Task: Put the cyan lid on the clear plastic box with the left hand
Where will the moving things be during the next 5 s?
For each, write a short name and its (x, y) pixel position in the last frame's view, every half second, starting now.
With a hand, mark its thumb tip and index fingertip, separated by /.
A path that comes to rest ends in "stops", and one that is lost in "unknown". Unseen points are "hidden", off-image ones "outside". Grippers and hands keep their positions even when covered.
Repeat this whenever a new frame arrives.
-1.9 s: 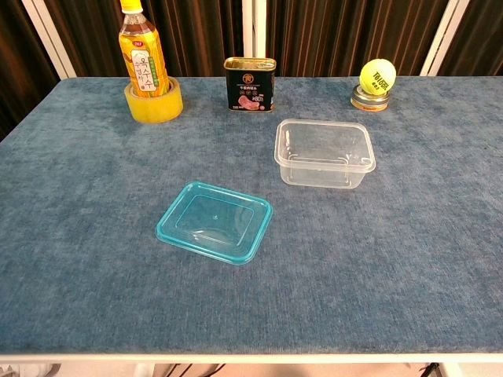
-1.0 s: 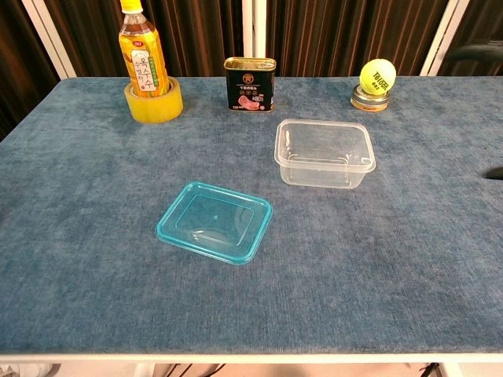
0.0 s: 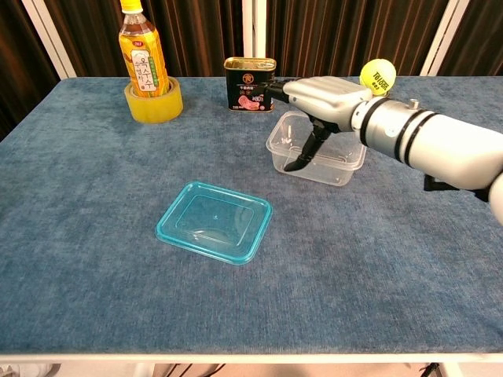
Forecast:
cyan plastic lid: (215, 221) (215, 221) (215, 221) (215, 221) (215, 221) (215, 221) (215, 221) (219, 204) (237, 136) (313, 126) (322, 131)
left hand: outside outside (48, 219)/(127, 133) (128, 232)/(204, 165) (168, 247)/(231, 182) (178, 254)/(239, 190) (182, 254)/(241, 189) (187, 233)/(243, 171) (203, 163)/(263, 104) (277, 148)/(339, 101) (291, 150)/(347, 109)
right hand: (285, 170)/(263, 91) (391, 128)/(405, 34) outside outside outside outside outside outside outside outside outside

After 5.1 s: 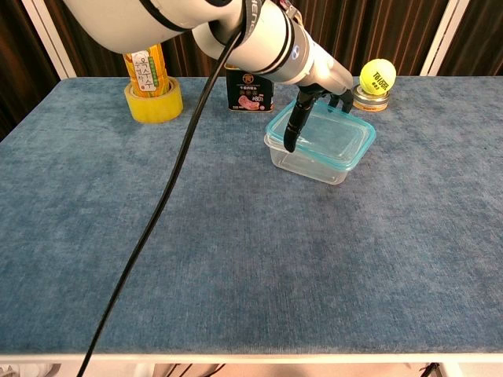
left hand: (290, 151)/(346, 112) (288, 148)/(341, 111) (290, 150)/(339, 111) (290, 148)/(337, 108) (288, 152)/(336, 113) (290, 152)/(337, 109) (279, 156)/(326, 111) (273, 165)/(319, 119) (270, 169)/(317, 122) (258, 171)/(312, 122) (244, 190)/(300, 139)

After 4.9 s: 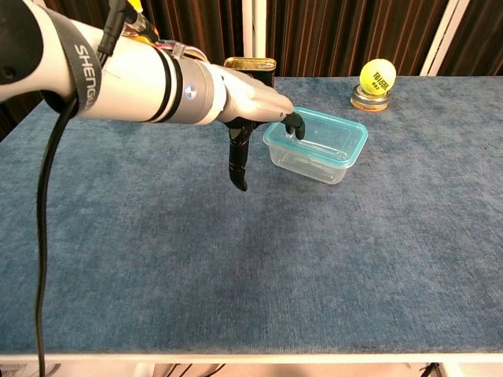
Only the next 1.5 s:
left hand: (244, 189)/(300, 138) (245, 195)/(299, 143) (245, 155)/(295, 95) (105, 110)/(132, 34)

